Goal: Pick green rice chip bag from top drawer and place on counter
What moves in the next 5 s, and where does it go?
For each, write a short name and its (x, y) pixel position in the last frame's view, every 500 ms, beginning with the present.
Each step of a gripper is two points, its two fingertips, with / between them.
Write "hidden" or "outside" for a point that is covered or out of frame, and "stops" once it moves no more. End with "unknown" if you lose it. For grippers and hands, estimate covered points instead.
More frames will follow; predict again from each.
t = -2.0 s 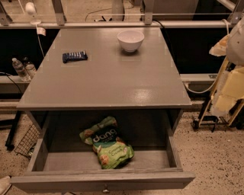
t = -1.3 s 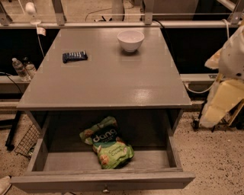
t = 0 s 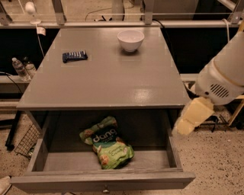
robot gripper with yellow fingers: (177, 134)/(192, 89) (155, 144)/(180, 103) (141, 148)/(169, 111) (132, 153)/(160, 119) (121, 158)/(148, 129) (112, 154)/(139, 132) (104, 154)/(132, 134) (100, 155)/(128, 136) (96, 156)/(123, 139) (95, 156)/(119, 143) (98, 156)/(112, 149)

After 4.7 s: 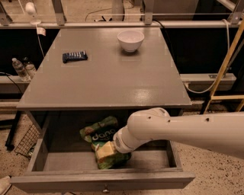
green rice chip bag: (107, 142) (106, 142) (106, 142) (111, 136) (118, 133) (125, 132) (133, 131) (140, 131) (145, 132) (153, 134) (162, 136)
robot gripper with yellow fingers: (96, 156)/(116, 145) (99, 156)/(110, 150) (100, 155)/(108, 151) (107, 149)/(114, 145) (115, 145)/(121, 142) (123, 143)/(129, 140) (132, 142)/(138, 138) (138, 142)/(144, 138) (143, 144)/(149, 140) (151, 147)/(157, 143) (161, 150)/(167, 145)

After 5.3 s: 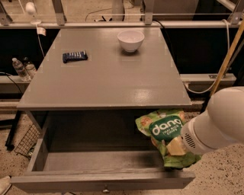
green rice chip bag: (169, 137) (180, 138) (189, 137) (185, 128) (179, 120) (173, 102) (166, 82) (157, 72) (147, 65) (141, 63) (141, 63)
robot gripper with yellow fingers: (168, 151)/(174, 146) (178, 154)/(184, 149) (188, 156)/(193, 150) (183, 147)/(188, 142) (178, 140)/(183, 134) (173, 121)/(178, 116) (168, 100)/(173, 96) (158, 89)/(164, 84) (149, 79)/(154, 75) (144, 75)/(148, 72) (144, 75)/(149, 72)

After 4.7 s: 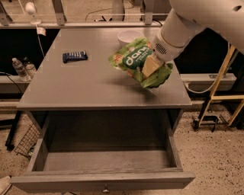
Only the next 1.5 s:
green rice chip bag: (141, 62) (141, 63) (147, 69) (147, 69)
robot gripper with yellow fingers: (144, 75)/(149, 72) (144, 75)/(149, 72) (140, 78)/(154, 67) (135, 82)/(158, 62)

